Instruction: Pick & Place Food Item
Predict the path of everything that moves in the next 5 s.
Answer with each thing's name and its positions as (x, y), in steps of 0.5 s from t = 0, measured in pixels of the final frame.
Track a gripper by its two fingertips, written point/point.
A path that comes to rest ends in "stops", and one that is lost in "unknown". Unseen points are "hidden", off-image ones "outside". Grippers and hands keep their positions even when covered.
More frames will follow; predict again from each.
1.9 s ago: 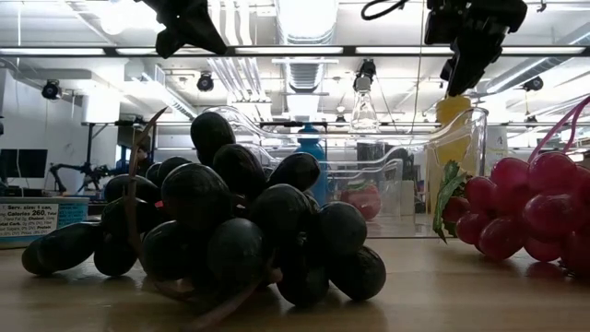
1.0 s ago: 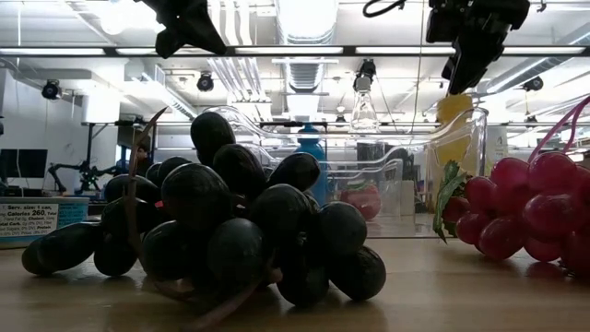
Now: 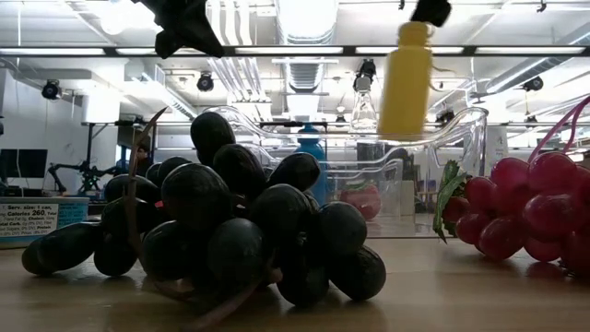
yellow bottle: (406, 85) (392, 101) (378, 118) (367, 134) (365, 149) (362, 154) (355, 162) stops
robot's left gripper: (223, 56)/(224, 55) (224, 56)/(224, 55) (224, 55)/(224, 55) (224, 55)/(224, 55) (224, 55)/(224, 55) (224, 55)/(224, 55) (224, 56)/(224, 55) (224, 55)/(224, 55) (224, 56)/(224, 55) (224, 55)/(224, 55) (218, 42)/(218, 42)
robot's right gripper: (411, 23)/(409, 28) (373, 44)/(372, 47) (359, 68)/(359, 71) (361, 81)/(361, 83) (359, 98)/(359, 99) (360, 101)/(360, 104) (360, 100)/(360, 105) (370, 62)/(371, 68) outside outside outside

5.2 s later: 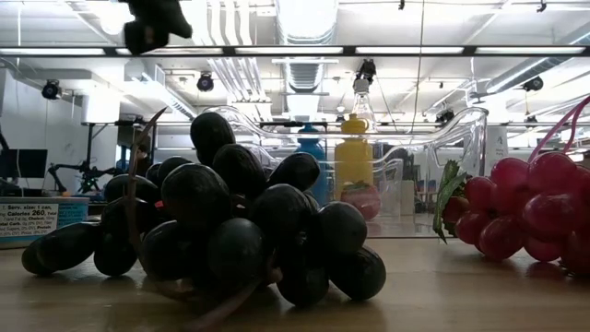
blue-labelled tin can: (41, 222) (41, 222) (41, 222) (41, 222) (53, 221) (112, 215) stops
robot's left gripper: (191, 37)/(191, 36) (80, 122)/(81, 122) (42, 167)/(42, 167) (39, 200)/(39, 200) (66, 211)/(66, 210) (125, 203)/(125, 203) (110, 193)/(111, 193) (108, 194)/(108, 193) (102, 196)/(110, 194) (96, 202)/(104, 200) (94, 208)/(99, 207)

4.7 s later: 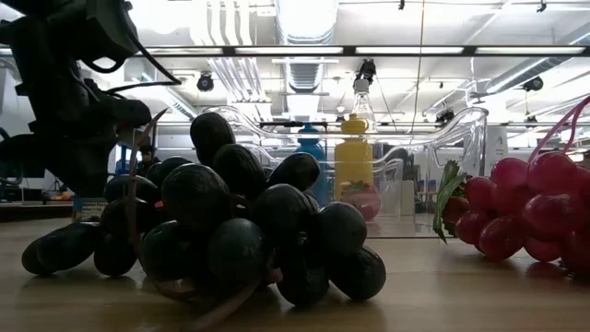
blue-labelled tin can: (111, 215) (114, 215) (114, 214) (114, 210) (114, 202) hidden hidden hidden hidden hidden hidden
robot's left gripper: (93, 205)/(100, 203) (95, 208)/(95, 208) (90, 210)/(90, 210) (91, 210)/(91, 209) (87, 213)/(87, 213) (90, 209)/(91, 209) (111, 197)/(111, 197) (106, 202)/(106, 202) (104, 203)/(104, 203) (93, 208)/(93, 208) (96, 214)/(96, 214)

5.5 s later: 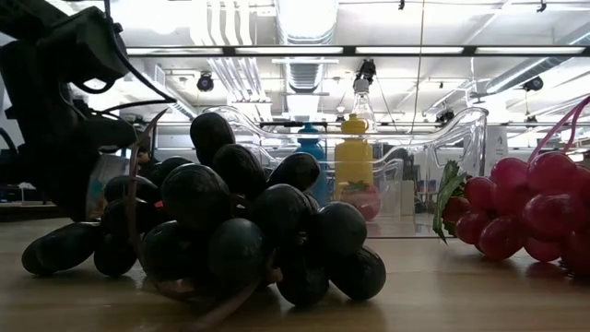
blue-labelled tin can: (116, 191) (114, 189) (112, 189) (108, 190) (104, 190) stops
robot's left gripper: (86, 225)/(86, 225) (81, 220)/(81, 220) (71, 202)/(71, 202) (73, 116)/(73, 115) (70, 98)/(70, 97) (94, 132)/(94, 132) (94, 133)/(94, 133) (83, 133)/(98, 130) (97, 137)/(91, 128) (106, 148)/(78, 144) (107, 165)/(84, 163)

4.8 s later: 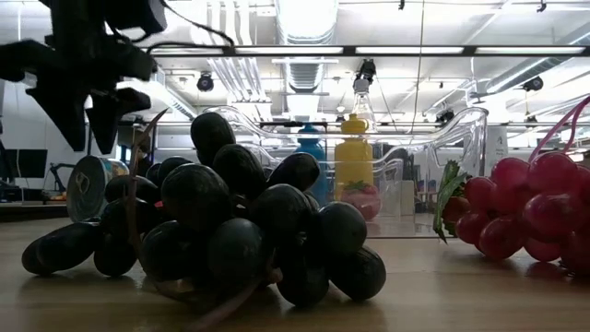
blue-labelled tin can: (100, 191) (100, 191) (100, 192) (100, 191) (108, 185) (121, 174) (159, 154) (213, 127) (267, 101) (291, 117) (293, 157)
robot's left gripper: (107, 155)/(82, 152) (107, 166)/(83, 164) (105, 175)/(82, 174) (103, 179)/(80, 178) (102, 179)/(82, 179) (109, 173)/(94, 172) (149, 116)/(141, 111) (225, 63)/(222, 54) (260, 79)/(256, 67) (271, 125)/(267, 115) (267, 156)/(262, 145)

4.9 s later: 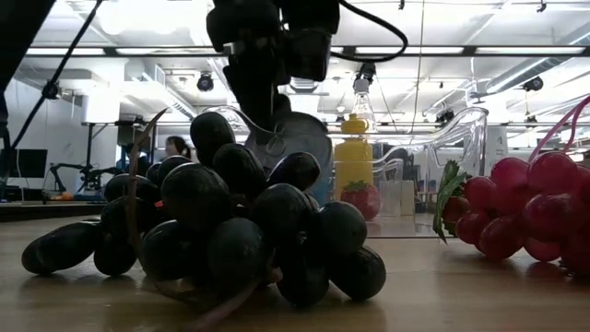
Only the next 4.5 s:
blue-labelled tin can: (294, 152) (290, 176) (305, 188) (327, 209) (330, 214) stops
robot's left gripper: (268, 152)/(264, 142) (263, 173)/(258, 161) (265, 176)/(259, 156) (256, 142)/(252, 117) (235, 76)/(239, 56) (227, 49)/(228, 26) (226, 44)/(224, 22) (197, 10)/outside (189, 11)/outside (189, 11)/outside
robot's right gripper: outside outside outside outside outside outside (395, 54)/(395, 54) (385, 105)/(385, 105) (380, 147)/(380, 147) (380, 190)/(380, 190)

